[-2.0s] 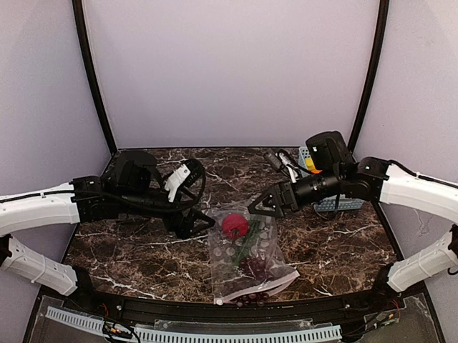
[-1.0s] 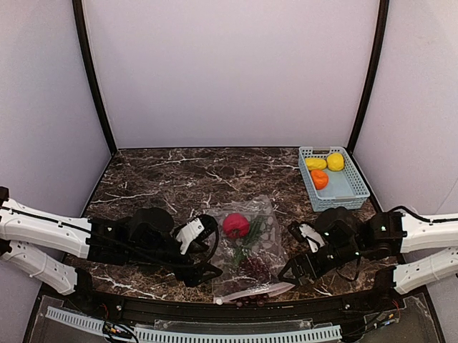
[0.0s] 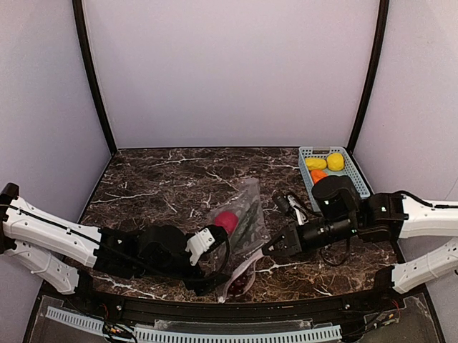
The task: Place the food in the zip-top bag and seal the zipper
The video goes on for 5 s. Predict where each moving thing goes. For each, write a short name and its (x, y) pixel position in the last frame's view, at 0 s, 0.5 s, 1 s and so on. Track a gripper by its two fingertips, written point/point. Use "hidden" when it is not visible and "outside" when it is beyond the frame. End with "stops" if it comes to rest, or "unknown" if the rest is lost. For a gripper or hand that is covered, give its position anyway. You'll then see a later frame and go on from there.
clear zip-top bag: (240, 237) (237, 232) (238, 227) (246, 209) (243, 207) (242, 207) (241, 196) (239, 183) (231, 188) (222, 190) (217, 189)
red round fruit: (225, 223) (220, 220) (222, 220) (229, 224) (226, 219) (224, 216) (231, 222) (235, 229) (214, 228) (205, 228) (205, 227)
green vegetable: (245, 224) (238, 218) (242, 215) (252, 207) hidden hidden hidden hidden hidden hidden hidden
bunch of purple grapes: (238, 277) (240, 270) (240, 261) (247, 227) (240, 218) (239, 215) (241, 211) (240, 207) (227, 213) (220, 216) (218, 216)
left gripper: (230, 277)/(225, 281) (233, 274)/(229, 278) (235, 255)/(232, 259) (234, 198)/(232, 202) (230, 182)/(229, 186) (232, 179)/(231, 183) (223, 161)/(222, 165) (211, 142)/(210, 145) (212, 149)/(211, 153) (206, 155)/(205, 158) (200, 157)/(199, 160)
right gripper: (262, 249)/(264, 253) (253, 240)/(255, 244) (252, 223)/(254, 227) (257, 177)/(258, 180) (256, 179)/(258, 183) (254, 214)/(257, 219) (254, 199)/(256, 203) (255, 171)/(257, 175) (252, 176)/(254, 180) (270, 165)/(278, 173) (299, 157)/(311, 166)

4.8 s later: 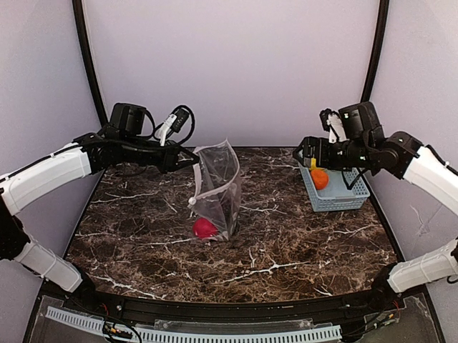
orange fruit: (319, 179) (319, 179) (320, 179) (321, 180) (323, 176) (327, 166) (331, 155) (288, 151) (230, 151) (230, 173) (230, 195)
right gripper: (293, 153)/(305, 164) (308, 164)/(321, 169) (315, 170)/(328, 173) (315, 173)/(329, 176) (317, 171)/(330, 175) (320, 162)/(331, 167) (323, 152)/(331, 158) (283, 150)/(287, 156) (229, 152)/(228, 159) (224, 158)/(230, 166) (218, 163)/(232, 173)

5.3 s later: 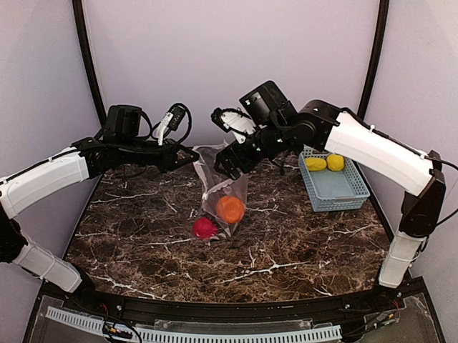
round yellow fruit: (335, 161) (335, 161) (335, 161) (335, 161) (335, 161) (335, 161) (335, 162) (335, 162) (335, 164) (340, 155) (298, 139)
right gripper: (215, 166)/(233, 178) (213, 164)/(232, 177) (249, 137)/(270, 156) (310, 141)/(319, 152) (323, 159)/(341, 164) (323, 160)/(341, 165) (323, 159)/(341, 165) (325, 160)/(341, 165) (326, 161)/(342, 166) (333, 151)/(341, 157) (296, 135)/(296, 140)

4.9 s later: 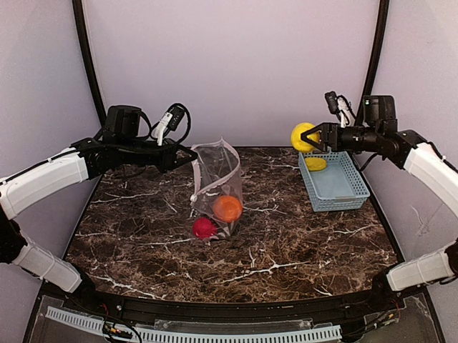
round yellow fruit: (305, 137) (251, 149) (217, 151) (214, 167) (228, 202) stops
right gripper: (303, 134)/(302, 138) (256, 146)/(254, 151) (219, 150)/(217, 156) (207, 160)/(211, 166) (209, 166)/(230, 176) (209, 163)/(231, 174) (257, 137)/(274, 153) (296, 148)/(309, 157) (311, 154)/(325, 161) (308, 156)/(323, 164) (307, 160)/(323, 167)

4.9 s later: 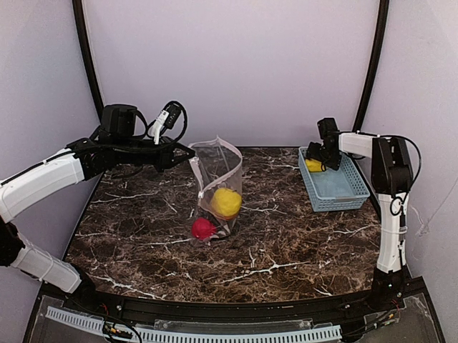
oblong yellow food: (316, 165) (322, 171) (326, 170) (323, 170) (322, 170) (322, 169) (322, 169) (321, 151) (289, 147) (231, 161) (222, 152)
right gripper: (306, 159)/(322, 166) (315, 165)/(331, 171) (320, 166)/(336, 172) (317, 170)/(333, 174) (316, 170)/(333, 174) (316, 170)/(332, 174) (317, 171)/(331, 174) (318, 155)/(327, 160) (291, 155)/(296, 162) (235, 170)/(241, 176) (226, 160)/(233, 167)

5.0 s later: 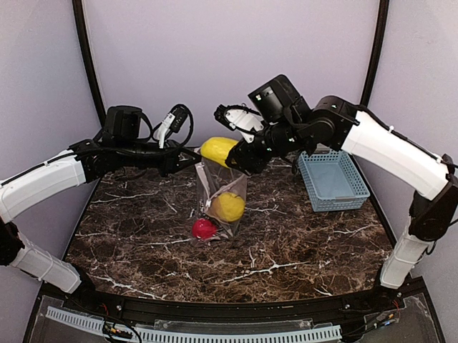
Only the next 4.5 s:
clear zip-top bag: (220, 191) (220, 191) (221, 193) (221, 192) (221, 192) (221, 191) (221, 191) (227, 183) (244, 187) (248, 187)
red round fruit: (204, 229) (204, 229) (204, 229) (203, 229) (203, 229) (203, 229) (203, 229) (215, 231) (238, 234) (243, 234)
bunch of purple grapes: (216, 222) (216, 222) (216, 222) (216, 222) (216, 222) (216, 222) (216, 222) (224, 219) (254, 222) (261, 222)
orange fruit: (225, 206) (227, 206) (228, 205) hidden hidden hidden hidden hidden (258, 210) (256, 208)
round yellow fruit: (230, 207) (230, 207) (232, 207) (231, 209) (231, 209) (230, 209) (230, 209) (227, 206) (246, 215) (249, 214)
oblong yellow food: (222, 152) (223, 158) (224, 173) (217, 189) (217, 189) (217, 189) (217, 189) (221, 182) (254, 189) (262, 191)
left gripper: (201, 157)/(200, 161) (202, 158)/(201, 161) (202, 158)/(202, 161) (203, 158)/(202, 161) (203, 158)/(202, 161) (203, 158)/(202, 161) (203, 158)/(202, 161) (213, 143)/(213, 147) (238, 152)/(236, 155) (224, 182)/(221, 186)
right gripper: (226, 160)/(233, 167) (228, 165)/(235, 172) (223, 174)/(232, 181) (223, 168)/(241, 180) (230, 160)/(245, 172) (235, 156)/(247, 166) (239, 156)/(247, 163) (244, 139)/(246, 143) (259, 147)/(260, 151) (263, 144)/(264, 149)

